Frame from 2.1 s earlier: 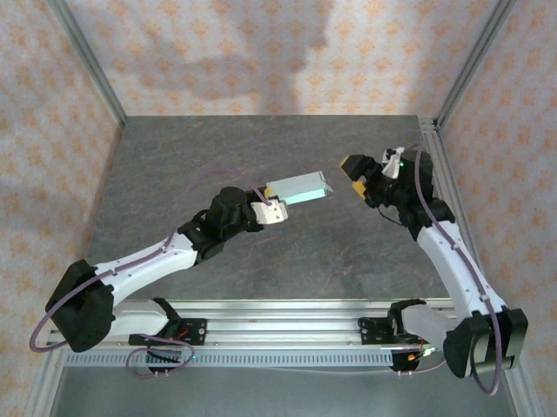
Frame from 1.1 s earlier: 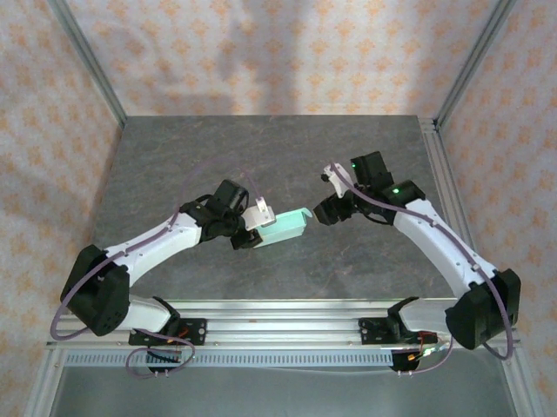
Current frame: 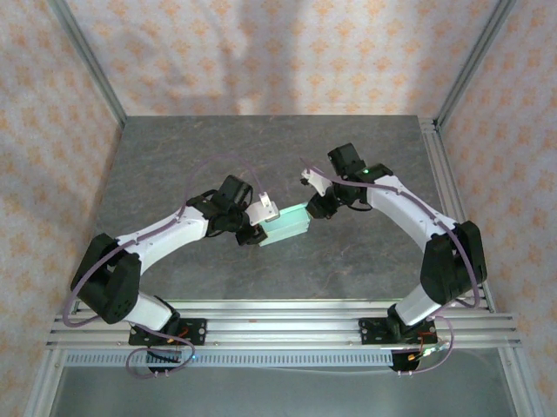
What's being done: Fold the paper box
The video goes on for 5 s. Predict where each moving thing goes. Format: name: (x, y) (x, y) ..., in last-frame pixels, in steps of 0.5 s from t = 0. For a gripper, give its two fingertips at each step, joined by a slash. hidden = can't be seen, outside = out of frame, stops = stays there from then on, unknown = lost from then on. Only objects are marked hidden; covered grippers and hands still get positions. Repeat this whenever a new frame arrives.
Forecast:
robot's left gripper: (261, 225)/(265, 235) (261, 225)/(265, 235) (262, 225)/(266, 235) (265, 222)/(269, 231) (267, 219)/(271, 230) (261, 212)/(274, 236) (245, 197)/(272, 211) (258, 205)/(274, 210) (256, 212)/(264, 215) (262, 213)/(263, 214) (264, 212)/(264, 212)
robot's right gripper: (308, 211)/(311, 207) (308, 209)/(311, 205) (311, 207)/(311, 207) (313, 205)/(313, 205) (315, 204)/(315, 204) stops

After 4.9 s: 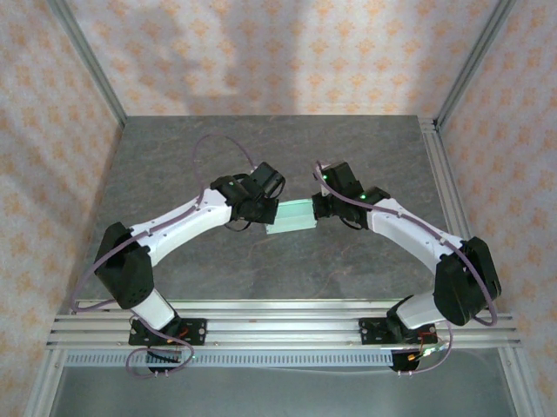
robot's left gripper: (264, 212)/(264, 212) (265, 210)/(265, 210) (264, 218)/(264, 218) (256, 218)/(271, 219) (248, 206)/(269, 201) (250, 216)/(267, 209) (252, 216)/(266, 210) (253, 216)/(266, 211) (256, 216)/(267, 212) (262, 211)/(265, 210) (261, 217)/(266, 215)
robot's right gripper: (318, 202)/(318, 202) (318, 202)/(318, 202) (316, 205)/(316, 205) (316, 203)/(316, 203) (315, 203)/(315, 203) (314, 204)/(315, 204) (310, 211)/(323, 206) (305, 194)/(326, 192) (309, 203)/(315, 204) (314, 200)/(314, 200) (315, 201)/(315, 201)

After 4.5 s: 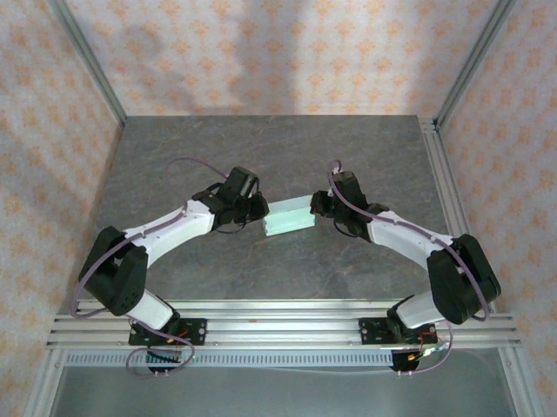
robot's left gripper: (262, 212)/(265, 210) (261, 217)/(266, 215) (258, 216)/(267, 213) (245, 206)/(267, 204) (272, 184)/(291, 200) (285, 206)/(293, 223) (280, 207)/(283, 218) (274, 198)/(276, 209) (277, 193)/(280, 217) (259, 183)/(276, 210) (183, 188)/(214, 194)
robot's right gripper: (314, 200)/(314, 200) (315, 201)/(315, 201) (314, 199)/(315, 199) (312, 185)/(331, 191) (335, 183)/(359, 193) (341, 190)/(367, 200) (339, 193)/(365, 202) (336, 193)/(361, 203) (336, 194)/(361, 203) (340, 191)/(368, 199) (377, 190)/(408, 196)

